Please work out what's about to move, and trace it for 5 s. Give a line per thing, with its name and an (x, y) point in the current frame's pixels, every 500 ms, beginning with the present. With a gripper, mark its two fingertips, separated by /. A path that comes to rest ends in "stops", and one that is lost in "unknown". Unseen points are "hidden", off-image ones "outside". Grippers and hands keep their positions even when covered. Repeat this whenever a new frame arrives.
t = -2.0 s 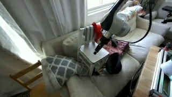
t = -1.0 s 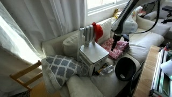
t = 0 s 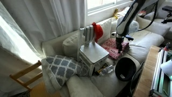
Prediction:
black hat: (126, 69) (126, 69) (125, 69) (124, 68) (124, 68) (124, 68) (124, 68) (123, 67) (122, 65) (121, 59) (120, 53)
gripper: (117, 49)/(119, 53) (121, 57)/(126, 61) (121, 59)/(124, 62) (121, 60)/(122, 60) (124, 57)/(124, 57) (120, 56)/(122, 58) (117, 57)/(121, 61) (117, 59)/(119, 61) (118, 58)/(119, 58) (121, 52)/(121, 52) (119, 45)/(119, 45)

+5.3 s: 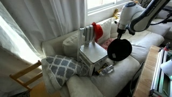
black hat: (120, 50) (108, 46) (103, 43) (100, 41) (98, 37) (96, 36) (95, 35) (92, 32) (90, 28) (91, 29) (92, 35)
gripper: (118, 41)/(117, 41) (111, 37)/(111, 37) (109, 38)/(109, 38) (105, 32)/(105, 32) (101, 27)/(101, 27) (100, 24)/(100, 24) (98, 24)/(99, 24) (96, 20)/(96, 20) (95, 15)/(95, 15) (96, 12)/(96, 13) (100, 33)/(101, 33)

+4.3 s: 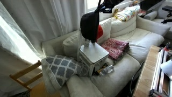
black hat: (90, 26) (92, 32) (93, 38) (91, 47) (85, 45) (87, 46) (90, 49) (95, 52) (95, 51) (95, 50) (96, 49)
gripper: (95, 13)/(95, 13) (99, 26)/(100, 26) (98, 30)/(98, 30) (96, 39)/(96, 39) (90, 37)/(90, 37) (91, 39)/(91, 39) (95, 45)/(96, 45) (102, 49)/(102, 49) (103, 50)/(103, 50) (102, 48)/(102, 48) (103, 46)/(103, 47)

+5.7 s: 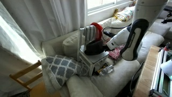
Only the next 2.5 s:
gripper: (102, 51)/(105, 51) (102, 51)/(110, 52) (103, 44)/(112, 46) (101, 33)/(112, 35) (103, 19)/(115, 21) (103, 13)/(116, 16)

